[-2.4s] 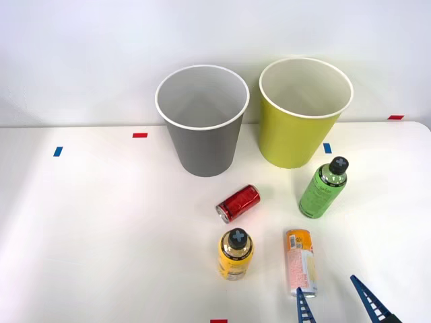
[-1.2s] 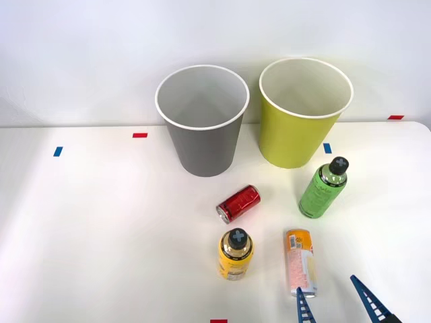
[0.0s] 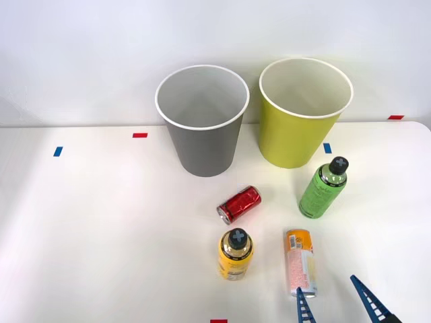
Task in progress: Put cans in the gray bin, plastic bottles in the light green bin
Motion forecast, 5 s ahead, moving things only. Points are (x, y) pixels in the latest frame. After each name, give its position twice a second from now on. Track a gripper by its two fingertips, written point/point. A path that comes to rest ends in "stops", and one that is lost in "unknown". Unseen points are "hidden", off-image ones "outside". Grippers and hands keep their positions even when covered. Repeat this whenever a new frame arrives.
robot's right gripper: (301, 291)/(351, 280) (301, 291)/(351, 280) (301, 291)/(351, 280) (301, 291)/(351, 280) (299, 298)/(348, 288) (306, 282)/(355, 273) (302, 266)/(349, 253) (303, 249)/(350, 242) (303, 240)/(347, 250) (294, 224)/(336, 240) (297, 231)/(343, 244)

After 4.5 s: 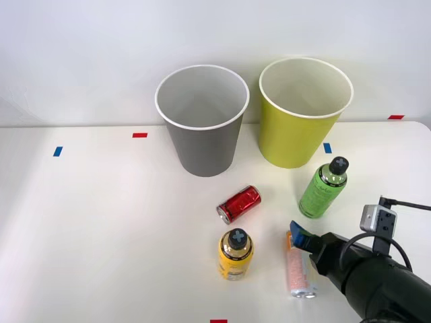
robot's right gripper: (295, 224)/(336, 240) (297, 232)/(343, 245) (284, 233)/(328, 246) (293, 238)/(339, 247) (282, 242)/(327, 252) (285, 241)/(328, 250) (282, 244)/(326, 253) (279, 241)/(321, 248) (279, 239)/(322, 245) (284, 242)/(317, 244) (294, 243)/(306, 244)

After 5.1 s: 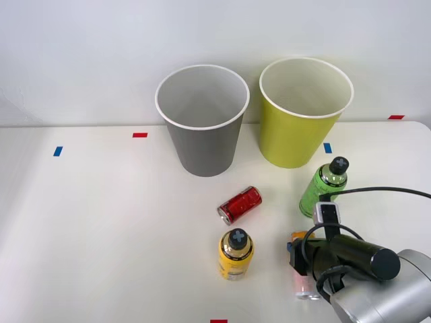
orange and pink can: (306, 265) (312, 256) (321, 245) (321, 206) (311, 147) (285, 101) (246, 75) (211, 60) (201, 81) (204, 131) hidden
robot's right gripper: (296, 244)/(306, 244) (307, 235)/(312, 234) (312, 223)/(317, 223) (322, 195)/(326, 194) (312, 116)/(316, 116) (290, 64)/(294, 64) (240, 43)/(245, 42) (200, 32)/(204, 32) (189, 29)/(199, 27) (164, 28)/(211, 21) (172, 17)/(220, 7)

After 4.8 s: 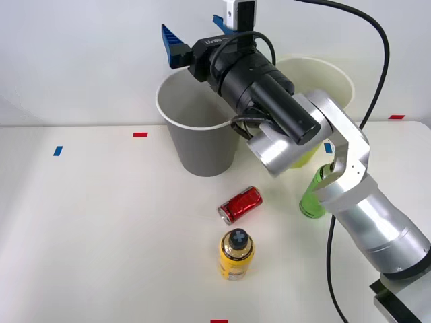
robot's right gripper: (165, 26)/(213, 18) (199, 19)/(247, 10) (284, 62)/(328, 62) (345, 130)/(396, 125) (361, 180)/(411, 188) (347, 214)/(392, 218) (326, 259)/(378, 253) (314, 280)/(365, 274) (303, 284)/(351, 276) (312, 291)/(359, 287) (313, 292)/(361, 288)

